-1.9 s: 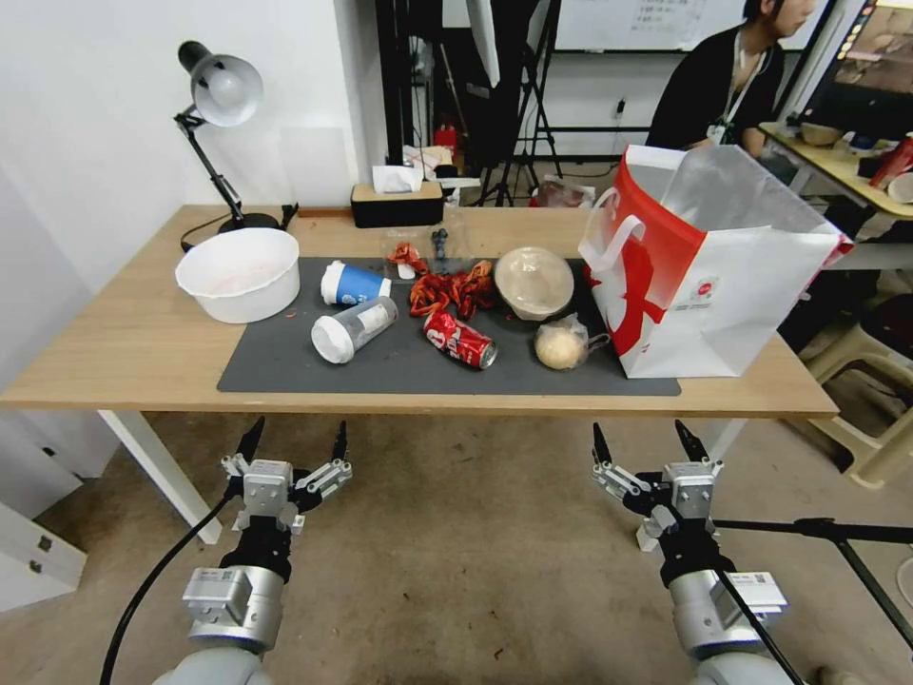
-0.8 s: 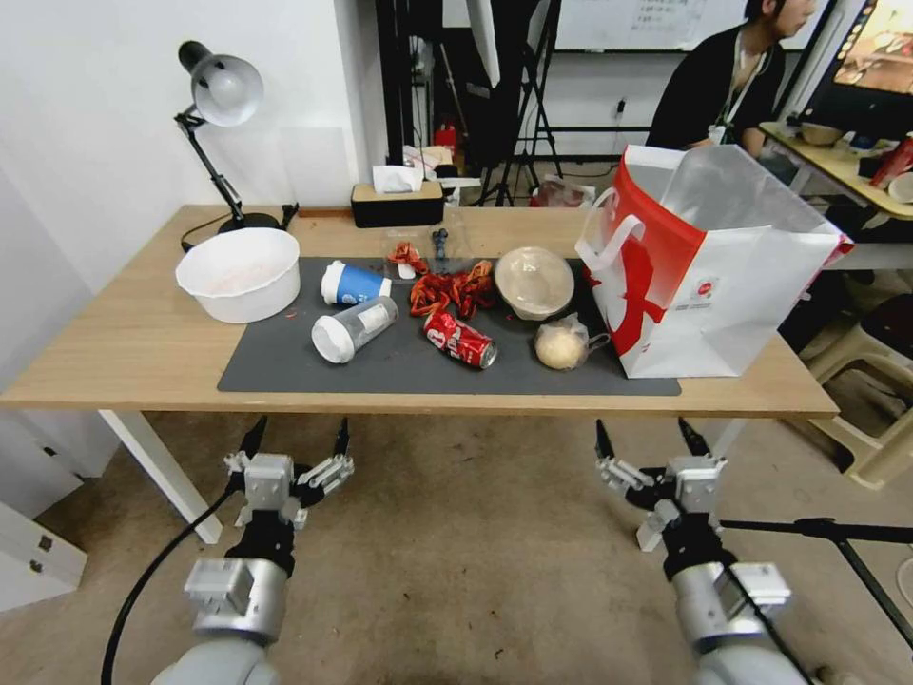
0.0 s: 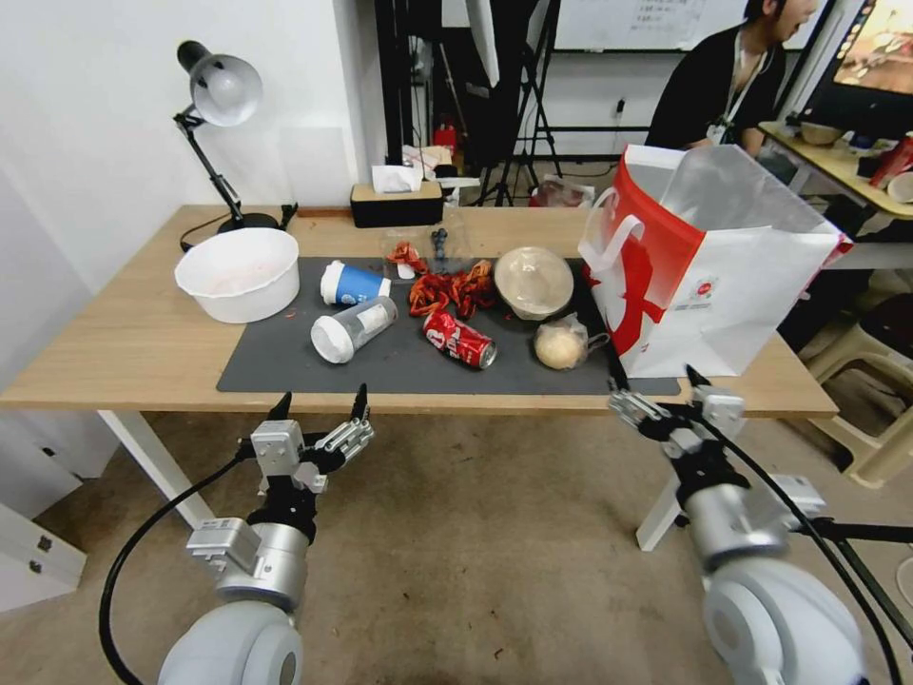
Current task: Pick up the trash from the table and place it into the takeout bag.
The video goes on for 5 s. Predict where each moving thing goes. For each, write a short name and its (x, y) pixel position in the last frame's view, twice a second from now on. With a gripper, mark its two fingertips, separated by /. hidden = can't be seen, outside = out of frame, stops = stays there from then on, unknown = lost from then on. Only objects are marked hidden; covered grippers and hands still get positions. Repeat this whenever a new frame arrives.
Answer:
bun in clear plastic wrap: (562, 344) (562, 344) (562, 342) (565, 340) (560, 330) (641, 193) (695, 158) (705, 223) hidden hidden hidden
robot's right gripper: (675, 362)/(604, 358) (611, 340)/(550, 342) (586, 343)/(536, 347) (575, 348)/(556, 349) (564, 339)/(562, 340) (629, 174)/(627, 174) (759, 147)/(756, 147) (774, 176)/(720, 166) (726, 165)/(651, 164) (700, 301)/(616, 310) (686, 383)/(611, 386)

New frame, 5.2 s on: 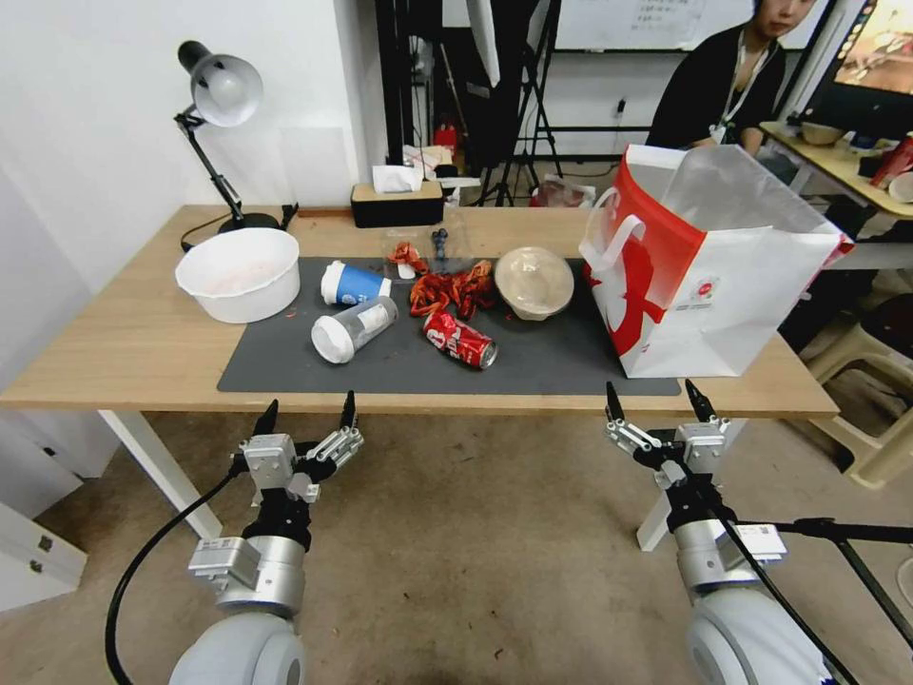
beige paper bowl: (534, 283) (534, 283) (534, 283) (534, 281) (534, 275) (546, 264) (616, 206) (687, 149) (729, 114) hidden hidden
robot's right gripper: (685, 381)/(610, 384) (649, 355)/(586, 345) (592, 320)/(545, 298) (570, 313)/(534, 291) (566, 314)/(552, 305) (564, 302)/(564, 302) (551, 245)/(550, 245) (741, 112)/(740, 112) (798, 148)/(783, 150) (766, 117)/(713, 107) (699, 261)/(621, 265)

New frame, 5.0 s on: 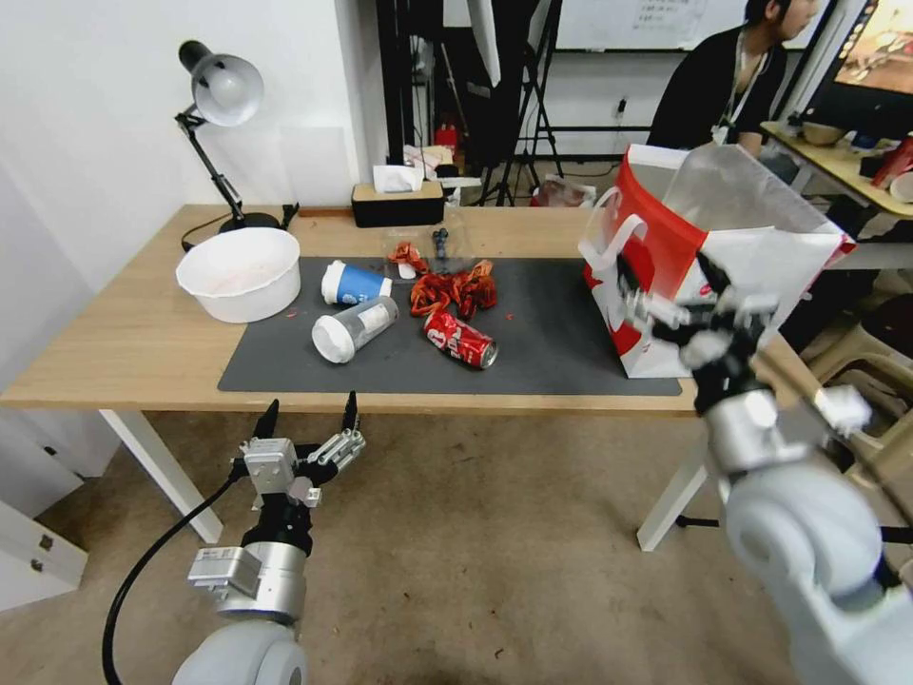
red cola can: (461, 340) (461, 340) (461, 340) (461, 340) (461, 340) (462, 340) (463, 337) (471, 309) (543, 188) (728, 126) hidden
robot's right gripper: (699, 261)/(621, 265) (683, 391)/(611, 394) (676, 390)/(605, 392) (594, 324)/(537, 329) (528, 314)/(480, 321) (499, 336)/(452, 346) (490, 342)/(459, 348) (486, 335)/(461, 340) (606, 174)/(572, 178) (771, 158)/(721, 160) (770, 144)/(692, 141)

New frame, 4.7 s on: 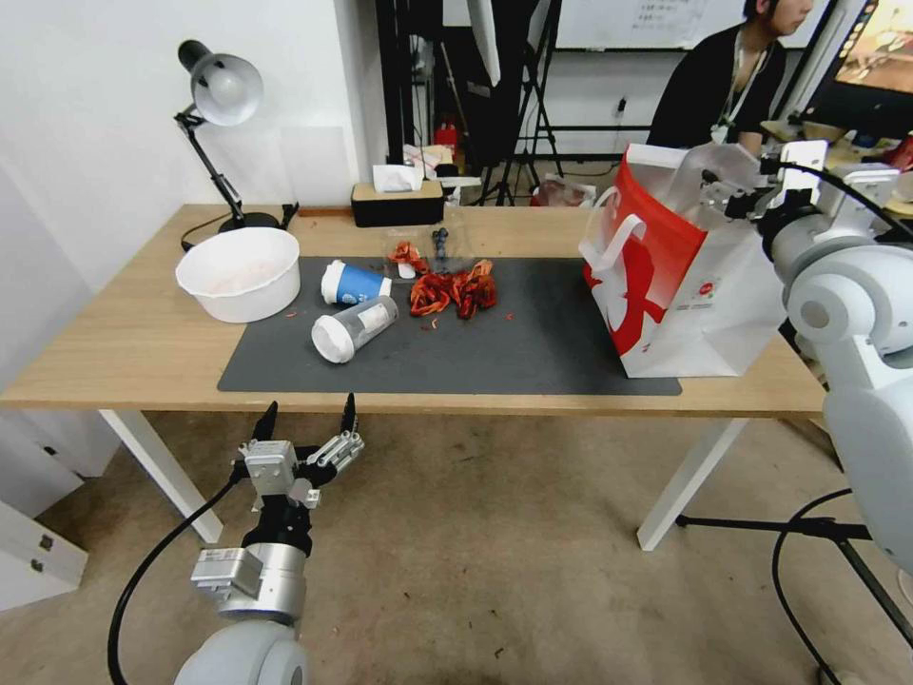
robot's left gripper: (279, 404)/(352, 396) (278, 404)/(351, 396) (276, 405)/(349, 396) (274, 404)/(346, 395) (277, 404)/(349, 396) (297, 382)/(366, 390) (300, 332)/(355, 355) (301, 322)/(347, 342) (317, 323)/(359, 339) (322, 328)/(362, 344) (332, 328)/(361, 342)
robot's right gripper: (780, 165)/(711, 168) (727, 113)/(660, 110) (704, 217)/(620, 237) (710, 358)/(632, 361) (701, 398)/(628, 398) (698, 392)/(626, 393) (695, 386)/(622, 388) (696, 382)/(622, 384) (698, 379)/(625, 381) stops

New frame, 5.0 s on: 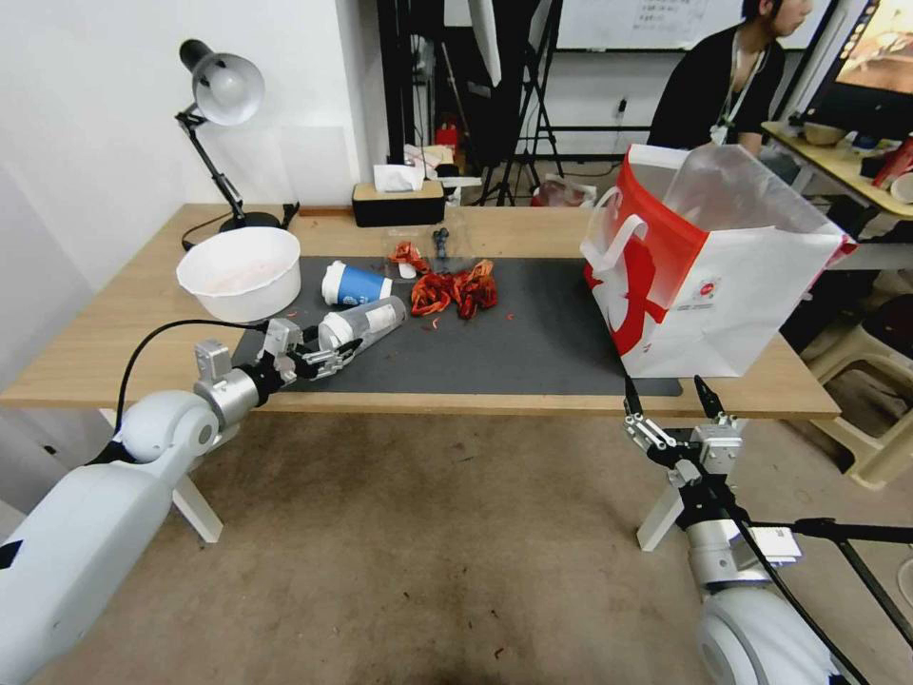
clear plastic cup with white lid: (362, 325) (394, 283) (456, 220) (573, 159) (681, 140) (727, 170) (713, 216) hidden hidden hidden hidden
robot's left gripper: (332, 328)/(361, 342) (345, 296)/(371, 316) (420, 218)/(445, 241) (545, 156)/(572, 182) (635, 122)/(665, 150) (698, 148)/(730, 179) (671, 147)/(715, 190) (581, 126)/(629, 153) (442, 148)/(491, 162) (345, 208)/(397, 216) (288, 258)/(346, 265)

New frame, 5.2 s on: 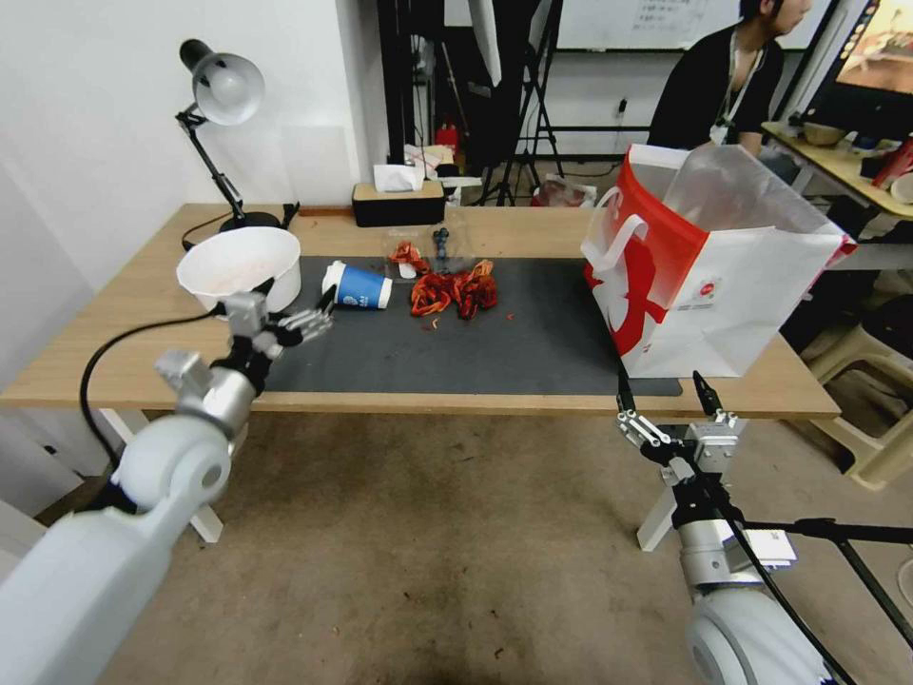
blue paper coffee cup: (357, 285) (357, 285) (357, 285) (357, 285) (357, 285) (357, 285) (357, 285) (357, 285) (361, 286) (372, 287) (375, 288)
robot's left gripper: (274, 284)/(334, 291) (255, 330)/(320, 334) (252, 377)/(318, 378) (266, 369)/(331, 373) (290, 340)/(353, 349) (293, 291)/(346, 302) (309, 294)/(353, 302) (321, 285)/(361, 294) (329, 277)/(361, 287) (345, 280)/(355, 284) (347, 286)/(353, 288)

